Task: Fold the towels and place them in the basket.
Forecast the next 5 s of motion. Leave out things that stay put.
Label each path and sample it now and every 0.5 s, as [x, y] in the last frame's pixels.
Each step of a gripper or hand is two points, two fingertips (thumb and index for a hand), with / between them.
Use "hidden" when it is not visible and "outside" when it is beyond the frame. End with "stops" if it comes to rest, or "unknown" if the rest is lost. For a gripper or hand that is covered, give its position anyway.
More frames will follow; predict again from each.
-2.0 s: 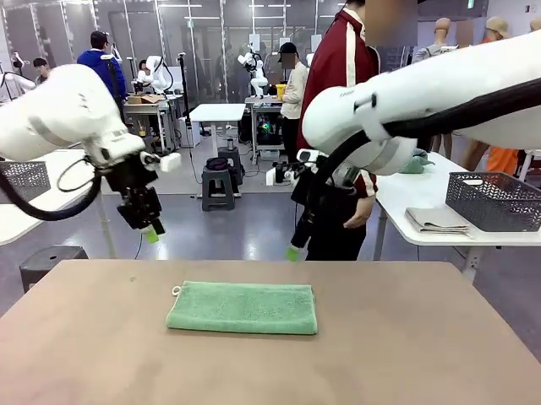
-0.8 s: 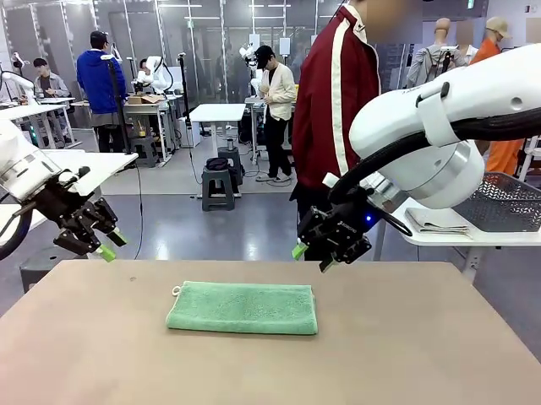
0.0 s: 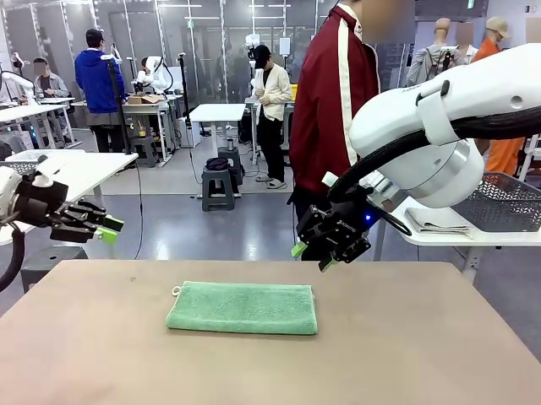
green towel with loop: [243, 308] [243, 308] [243, 308] [243, 308] [243, 308] [243, 308] [243, 308] [244, 308] [246, 308] [254, 308] [261, 308]
hand on the left: outside outside outside [416, 124]/[422, 129] [414, 130]/[420, 138] [393, 158]/[393, 167] [394, 163]/[395, 171] outside outside outside outside
hand on the right: outside outside outside outside [391, 121]/[395, 127] outside [383, 146]/[385, 154] outside outside outside [394, 148]/[404, 146]
robot's right gripper: [319, 269]/[294, 255] [319, 269]/[294, 255] [326, 280]/[300, 269] [332, 294]/[308, 283] [326, 305]/[302, 295] [320, 311]/[296, 303] [315, 312]/[295, 306] [308, 310]/[303, 308] [307, 310]/[305, 309] [320, 303]/[318, 302] [323, 295]/[322, 295]

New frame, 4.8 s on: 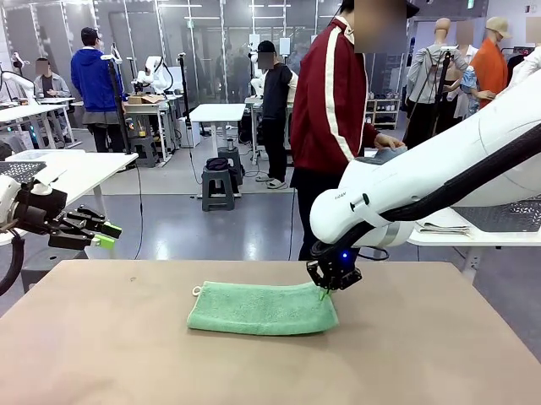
green towel with loop: [263, 309] [258, 307] [244, 305] [232, 302] [229, 304] stops
blue-grey towel: [389, 158] hidden hidden hidden hidden [436, 187] [438, 203] [439, 212] stops
cream jacket: [279, 93] [277, 98] [275, 102] [275, 104] [276, 106] [282, 118] [272, 97] [261, 84] [255, 84] hidden hidden
hand on the left: outside outside outside outside outside [440, 186]/[442, 194] [444, 202]/[447, 214] [414, 219]/[412, 230] [366, 224]/[356, 232] [374, 213]/[364, 220] [362, 216]/[351, 223]
robot's right gripper: [325, 299]/[324, 299] [308, 282]/[306, 282] [254, 271]/[253, 271] [220, 272]/[219, 272] [213, 280]/[207, 279] [214, 278]/[198, 277] [218, 255]/[199, 254] [270, 248]/[249, 246] [282, 259]/[260, 257] stops

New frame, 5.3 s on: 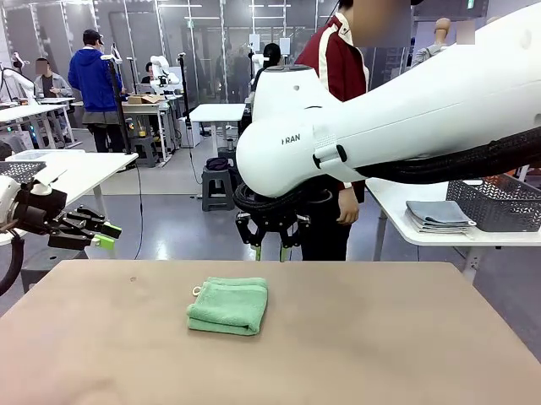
green towel with loop: [229, 306] [229, 306] [229, 306] [229, 306] [229, 306] [229, 306] [229, 306] [257, 305] [292, 305] [330, 303] [375, 299]
green towel with loop: hidden hidden hidden [378, 135] [362, 160] [355, 160] [328, 163] [307, 168] [294, 173] [285, 178] [295, 183]
cream jacket: hidden [259, 129] [250, 138] [245, 145] [252, 149] [249, 149] [228, 153] [220, 157] [220, 160] stops
hand on the left: [354, 218]/[343, 224] outside outside [390, 153]/[387, 161] [386, 148]/[380, 158] [369, 152]/[365, 162] [328, 156]/[326, 166] [301, 156]/[300, 166] [283, 156]/[284, 166] [272, 156]/[274, 166] [288, 157]/[289, 168]
hand on the right: outside outside outside outside outside [371, 141]/[370, 150] [335, 146]/[330, 159] [307, 150]/[305, 162] [288, 153]/[288, 164] [276, 155]/[277, 166] [293, 157]/[290, 170]
robot's right gripper: [280, 259]/[259, 257] [285, 282]/[265, 278] [279, 301]/[261, 295] [275, 303]/[258, 296] [272, 305]/[256, 298] [267, 306]/[251, 299] [261, 306]/[256, 304] [259, 305]/[258, 304] [287, 296]/[286, 296] [362, 284]/[361, 283] [433, 278]/[431, 277]

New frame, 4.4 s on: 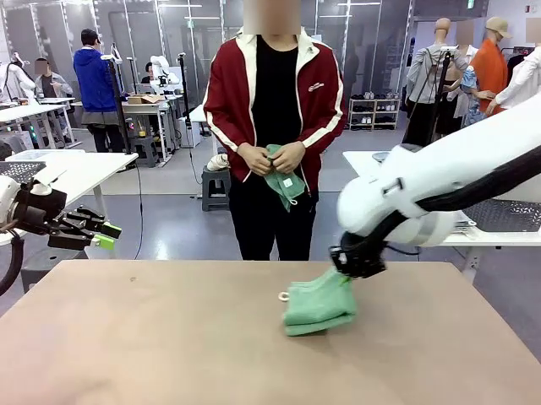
green towel with loop: [320, 304] [366, 300] [412, 295] [440, 293] [440, 292] [440, 293] stops
green towel with loop: [283, 177] [293, 182] [303, 187] [303, 192] [289, 197] [271, 202] [255, 207] [253, 209] [261, 210] [277, 210] [294, 211]
hand on the left: [269, 155]/[270, 166] [285, 157]/[286, 168] [301, 158]/[301, 169] [304, 161]/[303, 171] [287, 165]/[286, 175] [267, 170]/[266, 180] [248, 175]/[246, 184] [245, 178]/[243, 187] [254, 178]/[251, 187] [272, 177]/[270, 186] [289, 178]/[287, 187]
hand on the right: [272, 155]/[275, 165] [289, 157]/[288, 169] [307, 158]/[301, 173] [310, 160]/[301, 177] [292, 164]/[284, 181] [271, 168]/[264, 186] [251, 172]/[246, 189] [247, 174]/[243, 192] [255, 175]/[250, 193] [273, 174]/[268, 193] [293, 175]/[286, 194]
robot's right gripper: [345, 285]/[344, 284] [422, 280]/[420, 279] [456, 270]/[454, 270] [458, 270]/[456, 270] [457, 272]/[456, 271] [459, 278]/[457, 278] [459, 285]/[456, 284] [469, 287]/[448, 281] [472, 266]/[450, 265] [430, 255]/[404, 253] [412, 256]/[384, 254]

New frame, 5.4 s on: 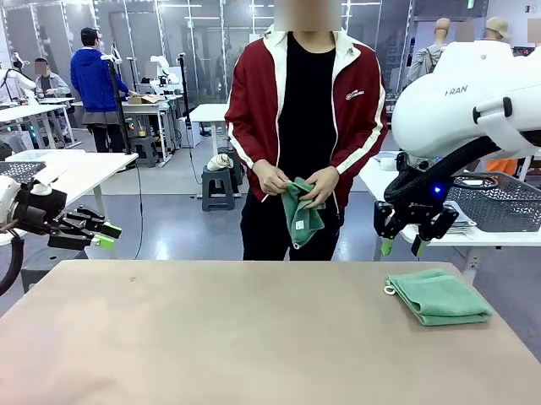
green towel with loop: [302, 211] [275, 226] [251, 240] [241, 262] [235, 287] [241, 323] [245, 336] stops
hand on the left: [288, 181]/[286, 189] [266, 183]/[262, 193] [221, 196]/[219, 205] [191, 197]/[187, 209] [167, 194]/[160, 210] [189, 255]/[180, 272] [200, 275]/[190, 294] [235, 252]/[233, 265] [283, 226]/[281, 238] [311, 219]/[308, 229] outside
hand on the right: [308, 181]/[301, 198] [304, 199]/[304, 213] [293, 206]/[298, 213] [297, 206]/[309, 212] [305, 205]/[325, 213] [305, 255]/[311, 267] [306, 272]/[306, 288] [324, 243]/[336, 254] [336, 210]/[343, 219] [368, 179]/[373, 185] [375, 160]/[383, 162]
robot's left gripper: [113, 246]/[120, 235] [113, 246]/[120, 235] [109, 239]/[116, 228] [72, 195]/[81, 185] [64, 193]/[74, 183] [65, 195]/[75, 185] [65, 195]/[75, 185] [65, 195]/[75, 185] [117, 190]/[124, 181] [147, 242]/[152, 235] [139, 254]/[144, 246]
robot's right gripper: [414, 255]/[386, 253] [414, 255]/[386, 253] [418, 249]/[390, 246] [474, 178]/[440, 174] [488, 160]/[453, 156] [487, 162]/[452, 158] [487, 162]/[452, 158] [487, 162]/[452, 158] [409, 177]/[383, 185] [331, 215]/[326, 234] [320, 226]/[317, 245]

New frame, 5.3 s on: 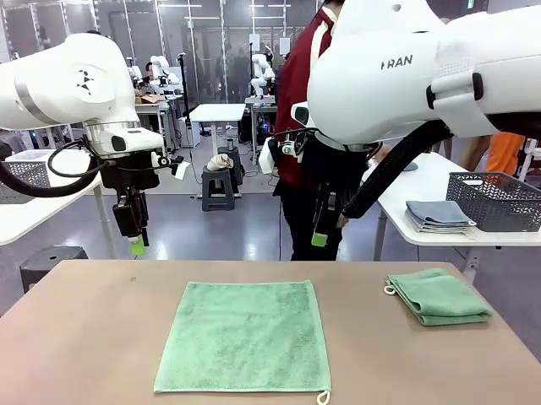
blue-grey towel: [395, 161] hidden hidden hidden [386, 156] [378, 173] [385, 170] [401, 166] [414, 167] [406, 178] [399, 179]
hand on the left: [347, 219]/[340, 227] outside outside outside [387, 159]/[386, 168] [380, 171]/[377, 181] [408, 162]/[406, 172] [422, 152]/[420, 163] [423, 152]/[421, 163] [395, 176]/[391, 186] [383, 180]/[380, 189]
hand on the right: [380, 156]/[390, 155] outside outside outside [377, 131]/[382, 128] [363, 149]/[366, 156] [387, 144]/[396, 146] [396, 138]/[405, 140] [401, 133]/[407, 136] outside outside
robot's left gripper: [140, 254]/[145, 246] [140, 258]/[145, 250] [130, 311]/[138, 296] [158, 357]/[164, 338] [161, 373]/[168, 349] [155, 390]/[169, 353] [151, 393]/[166, 354] [148, 401]/[163, 360] outside/[161, 371] outside/[165, 367] outside/[169, 365]
robot's right gripper: [320, 224]/[317, 243] [316, 228]/[313, 248] [302, 291]/[301, 315] [320, 326]/[322, 349] [322, 344]/[326, 372] [318, 355]/[321, 391] [317, 355]/[320, 393] [327, 361]/[331, 401] [326, 367]/outside [322, 366]/outside [321, 366]/outside

